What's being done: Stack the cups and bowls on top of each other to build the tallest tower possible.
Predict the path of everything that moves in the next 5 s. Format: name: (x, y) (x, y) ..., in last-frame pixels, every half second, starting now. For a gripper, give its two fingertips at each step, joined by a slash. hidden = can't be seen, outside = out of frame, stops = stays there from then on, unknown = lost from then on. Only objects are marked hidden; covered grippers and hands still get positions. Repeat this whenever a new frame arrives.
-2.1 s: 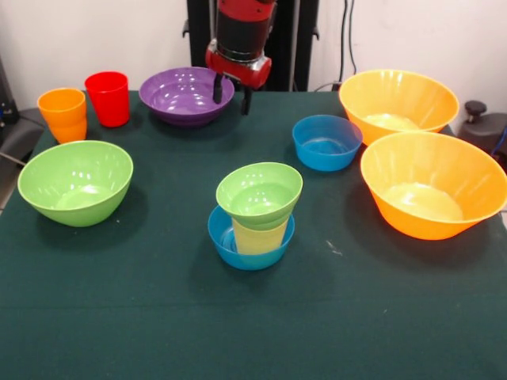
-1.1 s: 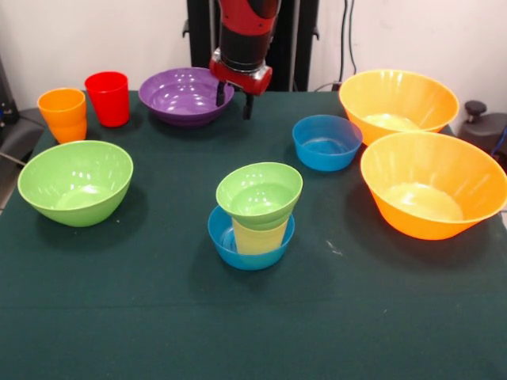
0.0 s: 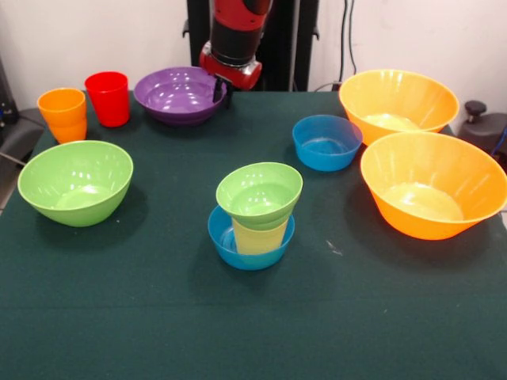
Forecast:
purple bowl: (181, 96) (178, 96) (176, 96) (177, 95) (179, 82) (180, 97) (176, 112) (182, 131) (204, 156) (211, 160) (210, 161)
gripper: (223, 107)/(222, 107) (220, 106)/(220, 106) (218, 106)/(218, 106) (218, 100)/(218, 100) (227, 84)/(227, 84) (232, 99)/(232, 99) (233, 112)/(233, 112) (240, 132)/(240, 132) (266, 158)/(266, 158) (276, 168)/(276, 168) (273, 172)/(273, 172)

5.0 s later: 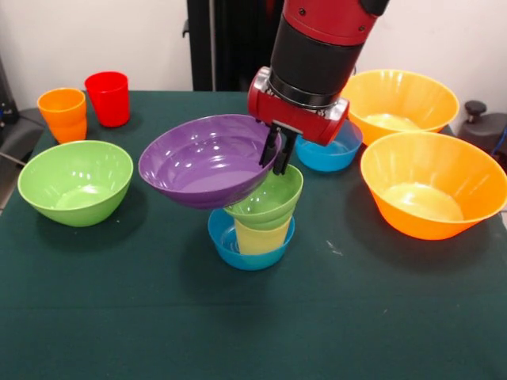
purple bowl: (210, 161) (209, 161) (217, 154) (225, 139) (213, 122) (204, 123) (210, 132) (227, 137) (256, 142) (289, 150) (291, 155)
small green bowl: (261, 196) (261, 196) (262, 196) (262, 196) (262, 196) (262, 196) (262, 196) (262, 196) (265, 194) (270, 190) (263, 193)
gripper: (273, 171)/(273, 171) (270, 169)/(270, 169) (278, 162)/(278, 162) (287, 147)/(287, 147) (272, 132)/(272, 132) (266, 136)/(266, 136) (272, 145)/(272, 145) (293, 148)/(293, 148) (327, 154)/(327, 154) (350, 171)/(350, 171) (347, 175)/(347, 175)

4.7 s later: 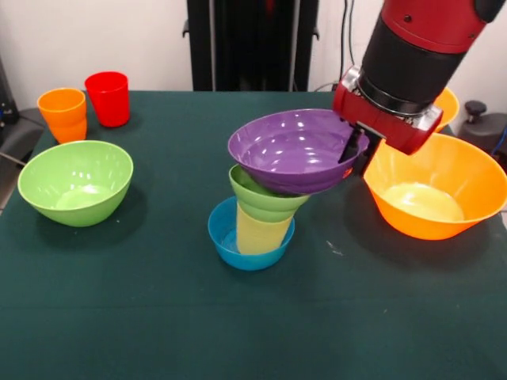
purple bowl: (299, 152) (288, 157) (265, 152) (255, 149) (255, 150) (253, 155) (251, 163) (240, 164) (239, 163) (245, 161) (249, 161)
small green bowl: (272, 188) (259, 195) stops
gripper: (352, 173)/(352, 173) (341, 174)/(341, 174) (318, 171)/(318, 171) (310, 169)/(310, 169) (310, 169)/(310, 169) (309, 175)/(309, 175) (307, 181)/(307, 181) (294, 182)/(294, 182) (293, 182)/(293, 182) (300, 180)/(300, 180) (302, 180)/(302, 180)

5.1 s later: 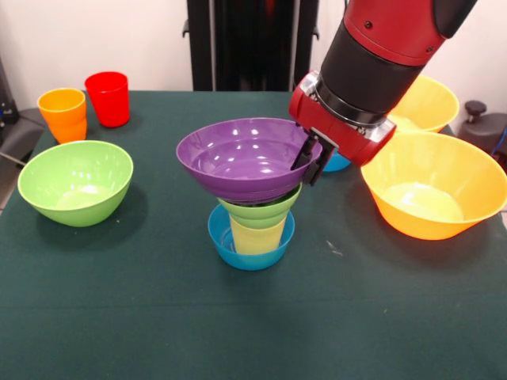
purple bowl: (250, 161) (250, 161) (251, 162) (254, 162) (259, 163) (261, 150) (262, 138) (261, 135) (256, 135) (235, 137) (211, 143)
small green bowl: (258, 195) (259, 195) (260, 197) (264, 199) (269, 201) (258, 200) (249, 199) stops
gripper: (302, 180)/(302, 180) (304, 182)/(304, 182) (305, 183)/(305, 183) (311, 179)/(311, 179) (318, 178)/(318, 178) (319, 165)/(319, 165) (316, 154)/(316, 154) (316, 154)/(316, 154) (312, 154)/(312, 154) (287, 157)/(287, 157) (263, 162)/(263, 162)

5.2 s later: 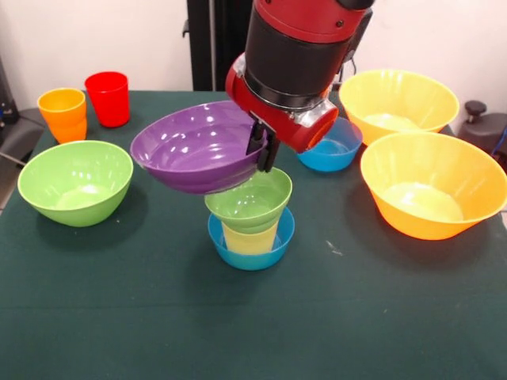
purple bowl: (202, 147) (211, 162) (221, 175) (229, 176) (242, 167) (247, 166) (245, 166) (244, 165) (243, 163) (240, 156) (234, 145)
gripper: (257, 168)/(257, 168) (273, 181)/(273, 181) (285, 197)/(285, 197) (291, 194)/(291, 194) (303, 187)/(303, 187) (306, 187)/(306, 187) (305, 187)/(305, 187) (303, 186)/(303, 186) (303, 183)/(303, 183) (298, 175)/(298, 175) (293, 165)/(293, 165)

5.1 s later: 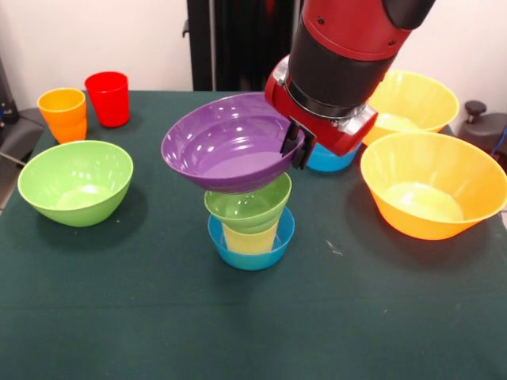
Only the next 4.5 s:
purple bowl: (233, 142) (228, 136) (225, 140) (229, 158) (231, 169) (231, 166) (237, 168) stops
gripper: (291, 163)/(291, 163) (287, 156)/(287, 156) (283, 160)/(283, 160) (287, 175)/(287, 175) (289, 184)/(289, 184) (290, 180)/(290, 180) (304, 184)/(277, 163) (303, 185)/(275, 164) (304, 187)/(275, 166) (304, 174)/(272, 152)

